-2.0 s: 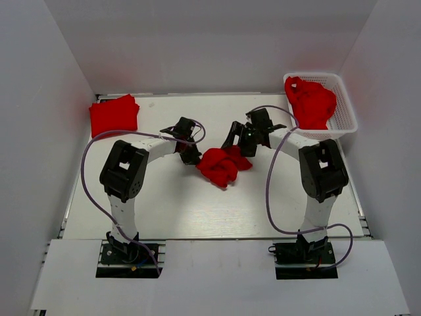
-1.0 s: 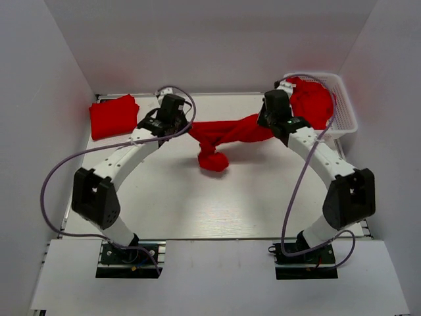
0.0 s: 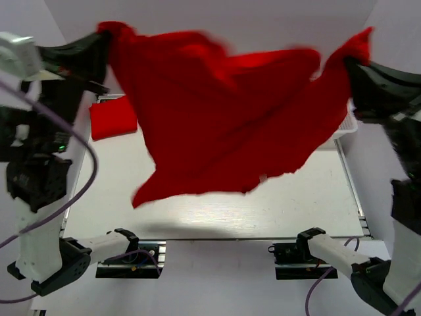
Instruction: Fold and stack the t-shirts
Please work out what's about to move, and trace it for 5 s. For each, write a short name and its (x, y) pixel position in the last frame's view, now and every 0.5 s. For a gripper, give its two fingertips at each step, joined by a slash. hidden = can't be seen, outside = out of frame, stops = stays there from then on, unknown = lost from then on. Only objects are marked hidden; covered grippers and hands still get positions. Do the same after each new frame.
red t-shirt: (230, 115) (241, 169) (235, 178) (233, 169) (233, 169) (232, 159) (230, 148) (230, 143) stops
robot's left gripper: (104, 27)/(104, 27) (51, 42)/(51, 42) (151, 117)/(169, 112) (151, 115)/(170, 109) (167, 124)/(185, 121) (158, 154)/(177, 150) (166, 168)/(184, 161) (159, 140)/(179, 133) (141, 168)/(159, 160) (145, 172)/(161, 166) (157, 166)/(157, 166)
robot's right gripper: (349, 51)/(349, 51) (373, 62)/(373, 62) (275, 102)/(278, 102) (261, 91)/(281, 90) (255, 141)/(274, 143) (250, 156)/(267, 160) (236, 116)/(251, 119) (245, 100)/(261, 99) (251, 147)/(270, 145) (256, 156)/(275, 156) (257, 178)/(276, 177)

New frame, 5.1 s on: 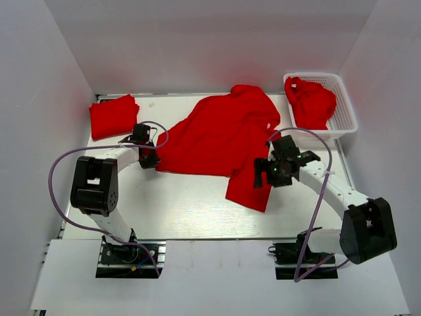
red t-shirt: (230, 143) (229, 143) (228, 142) (228, 129) (238, 104) (248, 109) (230, 157) (220, 173) (225, 161) (225, 157) (225, 157)
robot's left gripper: (157, 166)/(157, 166) (158, 167)/(158, 167) (157, 170)/(157, 170) (162, 131)/(162, 131) (125, 36)/(125, 36) (65, 43)/(65, 43) (92, 56)/(92, 56) (156, 123)/(156, 123) (165, 117)/(165, 117) (159, 103)/(174, 98) (158, 95)/(174, 91)
robot's right gripper: (254, 187)/(273, 186) (248, 205)/(267, 204) (256, 202)/(256, 202) (270, 148)/(270, 148) (363, 50)/(363, 50) outside outside (285, 82)/(285, 82) (274, 83)/(274, 83) (272, 77)/(273, 77) (252, 73)/(271, 69)

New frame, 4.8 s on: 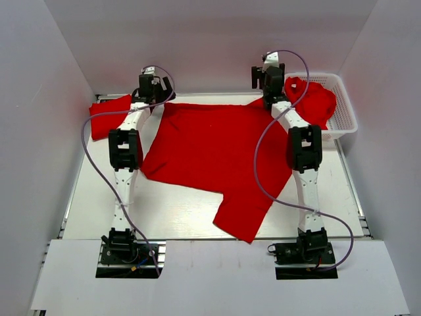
robot's left gripper: (160, 99)/(175, 94) (157, 105)/(174, 102) (167, 124)/(179, 122) (174, 121)/(174, 121) (170, 109)/(170, 109) (153, 113)/(170, 112) (146, 107)/(166, 103) (156, 157)/(174, 152) (150, 179)/(168, 171) (138, 175)/(156, 164) (130, 206)/(146, 190)
robot's right gripper: (257, 76)/(276, 74) (243, 95)/(262, 89) (250, 149)/(268, 148) (250, 161)/(269, 162) (253, 160)/(271, 161) (253, 160)/(272, 160) (254, 145)/(273, 145) (261, 151)/(280, 155) (259, 153)/(278, 157) (264, 144)/(285, 145) (243, 198)/(261, 188)

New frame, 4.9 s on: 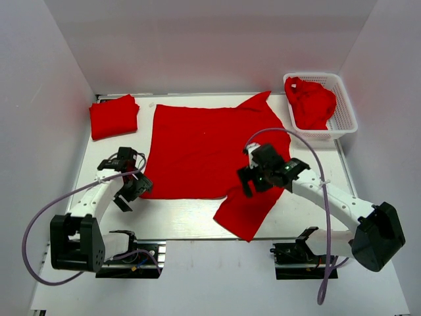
red t-shirt: (222, 158) (222, 158) (222, 158) (222, 158) (222, 158) (222, 158) (222, 158) (221, 153) (219, 148) (218, 144) (217, 141)
robot's left gripper: (131, 209)/(148, 194) (133, 206)/(143, 195) (136, 199)/(145, 189) (142, 191)/(142, 191) (143, 191)/(143, 191) (143, 192)/(143, 192) (143, 193)/(143, 193) (145, 180)/(145, 180) (147, 163)/(147, 163) (149, 150)/(149, 150) (148, 150)/(148, 150)
robot's right gripper: (244, 192)/(263, 183) (238, 207)/(255, 196) (236, 214)/(253, 203) (236, 219)/(252, 209) (232, 235)/(245, 219) (230, 233)/(237, 224) (235, 224)/(235, 224) (242, 196)/(242, 196) (245, 163)/(245, 163) (251, 144)/(251, 144) (255, 129)/(255, 129)

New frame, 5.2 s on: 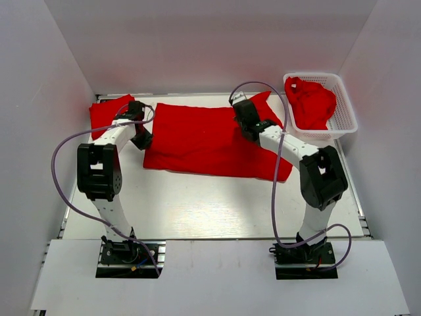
red t-shirt: (217, 140) (216, 138) (216, 138) (216, 138) (217, 138) (217, 146) (217, 170) (218, 174) stops
robot's left gripper: (148, 148)/(148, 148) (146, 144)/(146, 144) (146, 144)/(146, 144) (138, 144)/(152, 130) (148, 136)/(164, 124) (158, 164)/(175, 156) (146, 202)/(165, 191) (141, 140)/(159, 129) (139, 143)/(155, 136) (143, 137)/(151, 133) (151, 135)/(151, 135)
robot's right gripper: (254, 125)/(254, 125) (260, 125)/(260, 125) (263, 124)/(263, 124) (249, 124)/(265, 114) (248, 135)/(268, 129) (249, 166)/(268, 168) (252, 198)/(269, 202) (246, 145)/(266, 148) (252, 124)/(270, 129) (253, 122)/(270, 127) (255, 119)/(272, 125)

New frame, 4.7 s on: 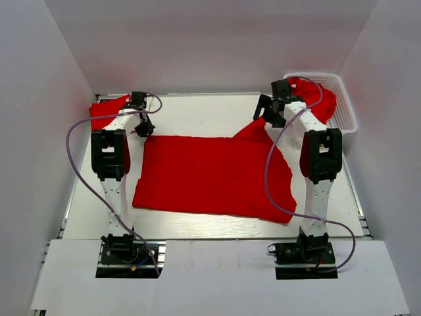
red t-shirt: (218, 174) (218, 174) (218, 174) (218, 174) (217, 175) (217, 180) (217, 186) (217, 189) (216, 190) (216, 190) (212, 182)
robot's left gripper: (148, 137)/(150, 136) (152, 135)/(152, 135) (152, 134)/(152, 134) (152, 134)/(152, 134) (152, 135)/(152, 135) (147, 144)/(147, 144) (140, 157)/(140, 157) (139, 164)/(139, 164) (125, 173)/(143, 163) (145, 166)/(163, 157) (145, 186)/(163, 177)
robot's right gripper: (255, 120)/(272, 126) (253, 119)/(270, 125) (256, 121)/(263, 124) (263, 124)/(264, 124) (264, 124)/(264, 124) (266, 145)/(266, 145) (273, 166)/(273, 166) (272, 188)/(272, 188) (265, 205)/(285, 215) (255, 183)/(274, 190) (251, 163)/(269, 169)

